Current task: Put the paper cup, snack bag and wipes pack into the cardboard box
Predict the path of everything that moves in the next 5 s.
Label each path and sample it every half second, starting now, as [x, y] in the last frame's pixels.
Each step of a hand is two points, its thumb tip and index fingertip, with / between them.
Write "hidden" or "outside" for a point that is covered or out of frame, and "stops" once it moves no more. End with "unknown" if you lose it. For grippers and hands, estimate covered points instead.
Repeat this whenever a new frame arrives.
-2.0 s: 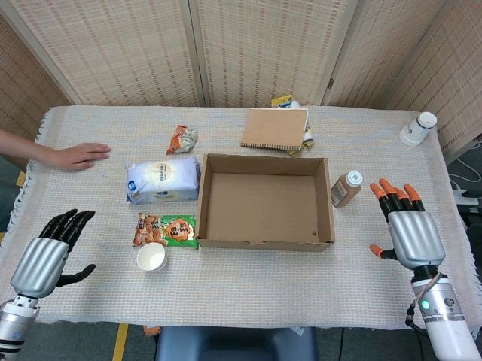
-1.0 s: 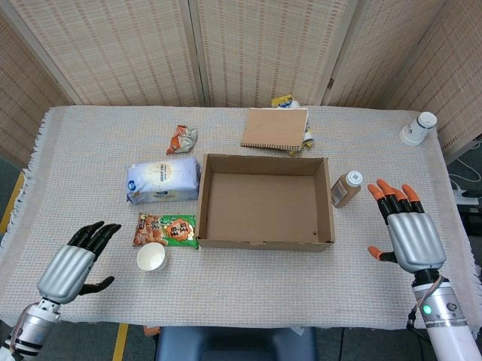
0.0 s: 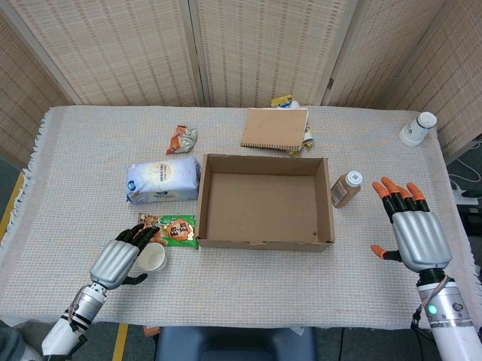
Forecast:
white paper cup: [152, 257] [152, 257] [152, 257] [152, 259] [151, 259] [147, 226] [200, 207] [231, 205] [229, 208] [235, 194] [246, 184]
left robot hand: [146, 275]/[159, 229] [146, 277]/[158, 231] [149, 275]/[160, 232] [151, 274]/[160, 243] [151, 272]/[158, 244] [144, 241]/[157, 209] [195, 220]/[210, 189] [223, 214]/[244, 173] [189, 216]/[207, 167] [150, 240]/[165, 195] [150, 253]/[164, 212]
right robot hand: [372, 247]/[374, 183] [373, 246]/[374, 183] [374, 245]/[377, 182] [375, 244]/[378, 181] [377, 244]/[379, 180] [376, 244]/[378, 180] [379, 242]/[382, 178] [381, 241]/[386, 178] [380, 243]/[383, 179] [377, 245]/[380, 181] [377, 245]/[380, 181]

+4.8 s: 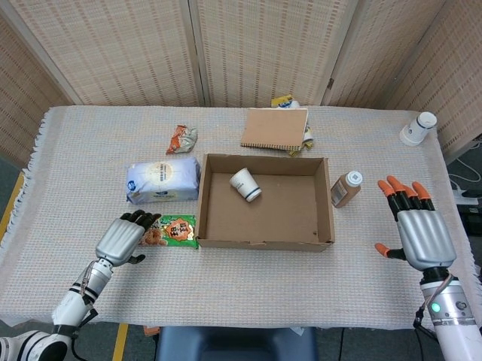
green and orange snack bag: [166, 230] [166, 230] [166, 230] [167, 230] [162, 226] [149, 214] [188, 200] [242, 196] [253, 205] [249, 227] [249, 227]
left robot hand: [145, 256]/[160, 215] [157, 247]/[169, 208] [160, 248]/[170, 210] [162, 247]/[171, 213] [155, 240]/[162, 215] [139, 228]/[146, 201] [176, 213]/[186, 185] [228, 209]/[240, 180] [244, 211]/[254, 175] [226, 198]/[240, 147] [183, 198]/[194, 148]

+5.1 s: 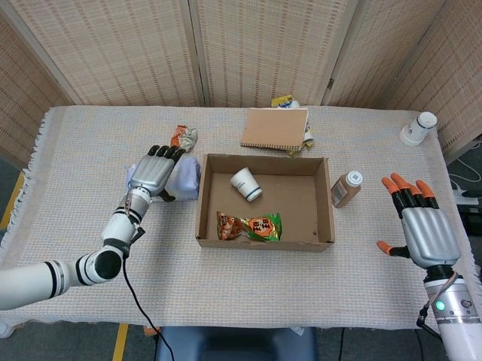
pale blue wipes pack: [163, 180] [163, 180] [163, 180] [161, 177] [158, 157] [173, 129] [246, 159] [274, 187] [259, 207] stops
left robot hand: [175, 199]/[185, 150] [170, 196]/[174, 150] [162, 199]/[164, 154] [153, 193]/[154, 159] [146, 173]/[148, 139] [157, 148]/[159, 109] [226, 179]/[232, 140] [256, 204]/[261, 168] [241, 199]/[251, 147] [155, 141]/[155, 84] [97, 216]/[99, 163]
right robot hand: [378, 243]/[383, 179] [379, 242]/[385, 178] [380, 241]/[386, 178] [380, 241]/[386, 178] [379, 242]/[385, 178] [378, 242]/[383, 178] [378, 242]/[382, 179] [379, 241]/[384, 178] [377, 242]/[381, 179] [376, 244]/[380, 180] [371, 247]/[373, 184]

